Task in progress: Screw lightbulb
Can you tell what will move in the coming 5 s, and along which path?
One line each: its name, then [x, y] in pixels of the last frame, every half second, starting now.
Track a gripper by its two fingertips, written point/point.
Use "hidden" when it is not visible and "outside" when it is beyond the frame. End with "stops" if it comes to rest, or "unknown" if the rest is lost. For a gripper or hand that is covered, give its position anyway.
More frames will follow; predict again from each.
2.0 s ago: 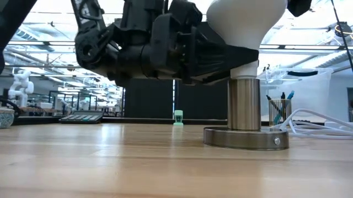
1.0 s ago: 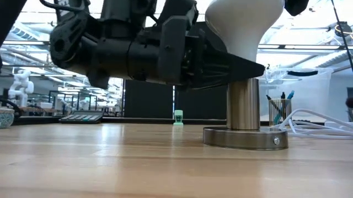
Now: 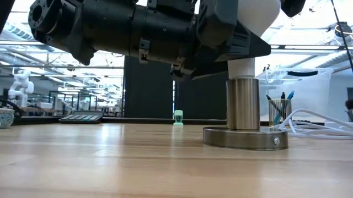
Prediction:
white light bulb: [242, 30] [249, 28] [255, 26] [260, 24] [260, 24] [260, 24] [258, 23] [256, 23] [254, 23] [252, 23] [249, 24]
brushed metal lamp base: [244, 118] [252, 119] [260, 119] [266, 119] [266, 119] [266, 119] [260, 118] [256, 118] stops
robot's left gripper: [245, 60]/[269, 47] [255, 55]/[269, 48] [272, 61]/[283, 54] [273, 67]/[283, 61] [272, 70]/[282, 64] [264, 81]/[277, 75] [257, 63]/[271, 56] [251, 69]/[265, 63] [250, 70]/[264, 64] [244, 64]/[258, 58] [219, 51]/[234, 46]
robot's right gripper: [237, 21]/[237, 21] [239, 20]/[239, 20] [246, 16]/[246, 16] [255, 21]/[255, 21] [260, 19]/[260, 19] [255, 12]/[255, 12] outside outside outside outside outside

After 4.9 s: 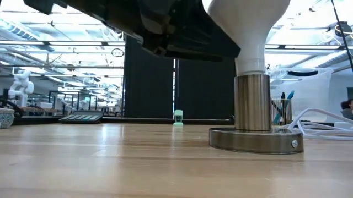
robot's left gripper: [222, 53]/[236, 48] [214, 53]/[230, 44] [215, 45]/[231, 34] [226, 57]/[227, 57] [217, 33]/[218, 33] [221, 37]/[221, 37] [230, 36]/[230, 36] [228, 19]/[228, 19] [227, 24]/[227, 24] [229, 32]/[229, 32] [230, 47]/[230, 47]
robot's right gripper: outside [324, 45]/[324, 45] [284, 62]/[284, 62] [276, 60]/[276, 60] [267, 59]/[267, 59] [267, 59]/[267, 59] [263, 56]/[263, 56] [261, 50]/[261, 50] [262, 47]/[262, 47] [264, 50]/[264, 50] [267, 52]/[267, 52]

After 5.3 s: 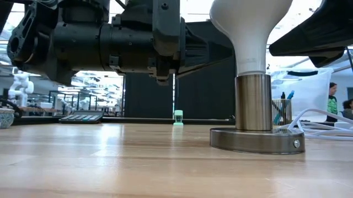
robot's left gripper: [229, 52]/[229, 52] [211, 35]/[211, 35] [231, 20]/[231, 20] [232, 33]/[232, 33] [233, 41]/[233, 41] [231, 45]/[231, 45] [218, 36]/[218, 36] [222, 2]/[222, 2] [226, 11]/[226, 11] [227, 24]/[227, 24] [228, 42]/[228, 42]
robot's right gripper: [272, 52]/[272, 52] [264, 63]/[264, 63] [253, 61]/[253, 61] [252, 58]/[252, 58] [259, 56]/[259, 56] [269, 55]/[269, 55] [276, 54]/[276, 54] [255, 55]/[255, 56] [250, 51]/[250, 51] [259, 47]/[259, 47] [263, 50]/[263, 50]

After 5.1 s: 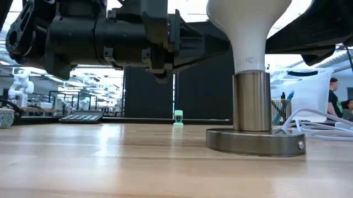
robot's left gripper: [227, 46]/[227, 46] [219, 50]/[219, 50] [215, 11]/[215, 11] [219, 21]/[219, 21] [221, 37]/[221, 37] [211, 33]/[211, 33] [210, 5]/[210, 5] [221, 9]/[221, 9] [224, 24]/[224, 24] [225, 47]/[225, 47] [217, 33]/[217, 33]
robot's right gripper: [263, 50]/[263, 50] [269, 61]/[269, 61] [258, 51]/[258, 51] [257, 48]/[257, 48] [265, 48]/[265, 48] [274, 51]/[274, 52] [259, 54]/[259, 54] [253, 46]/[253, 46] [259, 46]/[259, 46] [266, 46]/[266, 46] [268, 53]/[268, 54]

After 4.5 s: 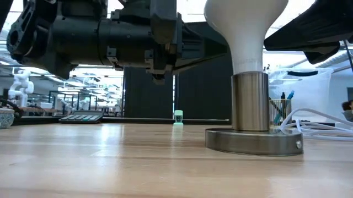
white light bulb: [247, 25] [246, 25] [248, 25] [250, 25] [252, 24] [249, 24] [251, 24] [254, 24] [254, 24] [250, 25] [249, 25]
robot's left gripper: [225, 47]/[225, 47] [217, 33]/[217, 33] outside [212, 7]/[212, 7] [216, 28]/[216, 28] [212, 26]/[212, 26] [211, 0]/[211, 0] [220, 10]/[220, 10] [222, 25]/[222, 25] [223, 45]/[223, 45] [213, 24]/[213, 24]
robot's right gripper: [266, 46]/[266, 46] [268, 53]/[268, 54] [257, 43]/[257, 43] [261, 40]/[261, 40] [273, 35]/[273, 35] [283, 46]/[283, 46] [261, 47]/[261, 47] [260, 40]/[260, 40] [270, 37]/[270, 37] [276, 41]/[276, 41] [270, 44]/[270, 44]

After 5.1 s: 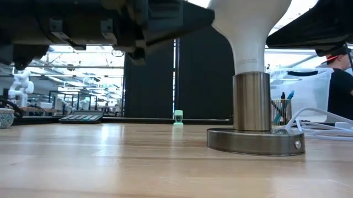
white light bulb: [249, 25] [250, 25] [250, 24] [250, 24] [248, 24] [248, 23] [247, 22] [250, 21] [246, 22] [240, 23] [239, 23]
brushed metal lamp base: [254, 119] [254, 119] [254, 119] [254, 119] [252, 119] [252, 119] [254, 118] [249, 117] [244, 118] stops
robot's left gripper: [212, 15]/[212, 15] [211, 7]/[211, 7] [214, 19]/[214, 19] [217, 34]/[217, 34] [217, 41]/[217, 41] [205, 11]/[205, 11] outside [215, 8]/[215, 8] [219, 37]/[219, 37] [217, 42]/[217, 42] [199, 10]/[199, 10]
robot's right gripper: [268, 43]/[268, 43] [260, 40]/[260, 40] [265, 39]/[265, 39] [276, 38]/[275, 38] [283, 37]/[283, 37] [262, 41]/[262, 42] [253, 35]/[253, 35] [256, 38]/[256, 38] [266, 35]/[265, 35] [271, 37]/[270, 37] [288, 20]/[288, 20]

